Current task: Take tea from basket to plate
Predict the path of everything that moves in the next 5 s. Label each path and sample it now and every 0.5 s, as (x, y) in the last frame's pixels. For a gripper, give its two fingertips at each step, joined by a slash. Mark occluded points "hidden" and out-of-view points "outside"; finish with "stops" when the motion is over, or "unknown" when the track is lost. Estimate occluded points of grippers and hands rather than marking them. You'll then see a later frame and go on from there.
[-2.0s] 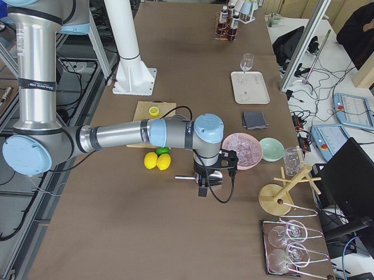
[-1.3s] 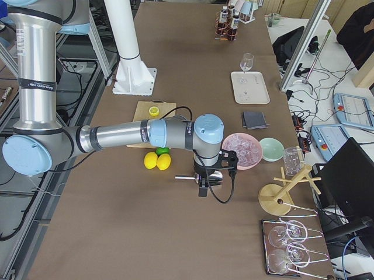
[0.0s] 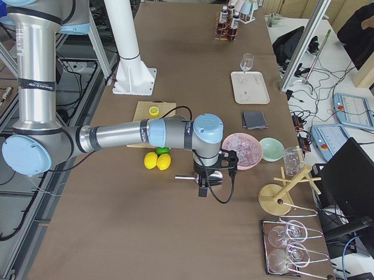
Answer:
robot's left gripper: outside/(208, 2) outside/(208, 1) outside outside outside outside outside outside outside/(229, 0) stops
robot's right gripper: (204, 173)/(203, 194) (203, 174)/(202, 195) (203, 175)/(202, 196) (204, 172)/(203, 192) (205, 163)/(203, 184) (205, 157)/(205, 177) (210, 136)/(210, 155) (214, 121)/(215, 138) (216, 118)/(217, 135) stops

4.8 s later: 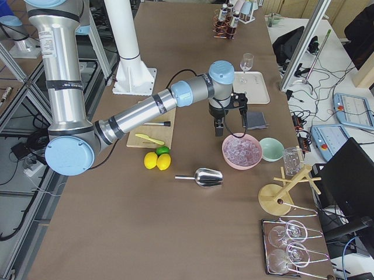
copper wire basket: (225, 24) (229, 22) (230, 21) (229, 21) (224, 27) (220, 33) (215, 37) (209, 45) (202, 53) (200, 58) (199, 63)
tea bottle: (233, 26) (236, 24) (238, 23) (237, 23) (233, 29) (229, 34) (226, 38) (219, 47) (212, 57) (210, 62) (208, 67)
tea bottle: (221, 19) (225, 17) (226, 16) (225, 16) (220, 22) (215, 28) (210, 32) (203, 41) (196, 50) (194, 56) (193, 62)
tea bottle: (228, 15) (232, 12) (233, 11) (232, 11) (227, 16) (222, 21) (217, 26) (212, 34) (207, 43) hidden hidden
robot's left gripper: outside outside outside outside outside (227, 3)/(224, 3) (222, 6)/(219, 7) (216, 14)/(213, 15) (209, 24)/(206, 25) (205, 33)/(201, 33) (203, 41)/(199, 41)
robot's right gripper: (216, 118)/(218, 135) (217, 118)/(219, 135) (217, 118)/(219, 135) (217, 117)/(218, 134) (217, 118)/(218, 135) (217, 118)/(218, 135) (217, 118)/(218, 135) (217, 118)/(218, 135) (218, 116)/(221, 133) (220, 107)/(226, 122) (224, 97)/(235, 110)

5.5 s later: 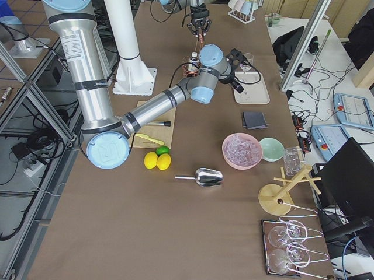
tea bottle: (206, 72) (205, 77) (204, 78) (204, 79) (204, 79) (204, 78) (204, 77) (204, 75) (204, 72) (203, 69) (208, 64)
robot's right gripper: (228, 79)/(240, 90) (219, 68)/(229, 78) (215, 67)/(224, 77) (208, 60)/(216, 71) (204, 59)/(212, 70) (205, 59)/(213, 70) (206, 60)/(214, 69) (207, 60)/(213, 69) (209, 62)/(212, 66) (208, 57)/(211, 61) (209, 51)/(212, 55)

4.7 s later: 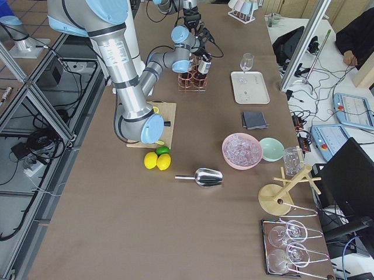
copper wire basket: (193, 72) (193, 71) (192, 71) (192, 67) (192, 62) (202, 50) (211, 38) (214, 28) (216, 18) (221, 15) (225, 15)
tea bottle: (203, 68) (211, 62) (219, 55) (239, 60) (261, 67) (261, 73) (261, 78) (259, 80) (257, 83) stops
tea bottle: (185, 69) (184, 68) (184, 67) (184, 63) (185, 57) (194, 45) (204, 33) (207, 23) (210, 13) (215, 10) (220, 11)
tea bottle: (199, 63) (200, 63) (200, 62) (199, 57) (198, 51) (207, 39) (216, 27) (219, 18) (222, 9) (226, 7) (230, 8)
robot's left gripper: (196, 44)/(192, 44) (196, 44)/(192, 44) (196, 44)/(192, 44) (195, 42)/(192, 42) (196, 32)/(193, 32) (205, 20)/(202, 20) (215, 7)/(212, 8) outside outside outside outside
robot's right gripper: (208, 55)/(211, 59) (212, 47)/(215, 51) (224, 38)/(227, 43) (248, 44)/(251, 49) (268, 50)/(271, 55) (270, 57)/(272, 61) (266, 63)/(268, 67) (262, 67)/(265, 70) (262, 69)/(264, 73) (261, 69)/(264, 74) (258, 65)/(264, 75)

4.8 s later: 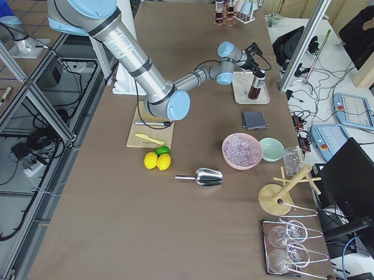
copper wire basket: (225, 14) (226, 16) (227, 18) (228, 20) (228, 22) stops
tea bottle: (219, 10) (221, 12) (222, 14) (224, 16) (224, 17) (224, 19) stops
tea bottle: (230, 7) (230, 9) (231, 11) (231, 13) (231, 14) stops
robot's left gripper: outside outside outside outside outside (231, 1)/(228, 1) (229, 0)/(226, 1) outside/(222, 1) outside outside outside
robot's right gripper: (258, 67)/(264, 75) (260, 61)/(267, 71) (253, 62)/(259, 72) (245, 97)/(250, 108) (233, 138)/(243, 151) (214, 172)/(218, 192) (208, 185)/(210, 206) (204, 187)/(206, 209) stops

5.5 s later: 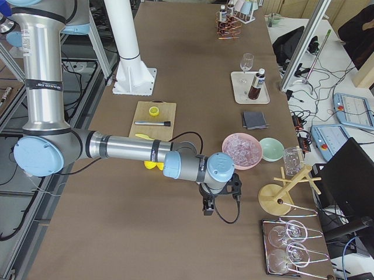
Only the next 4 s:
robot's left gripper: outside outside outside outside/(213, 1) stops

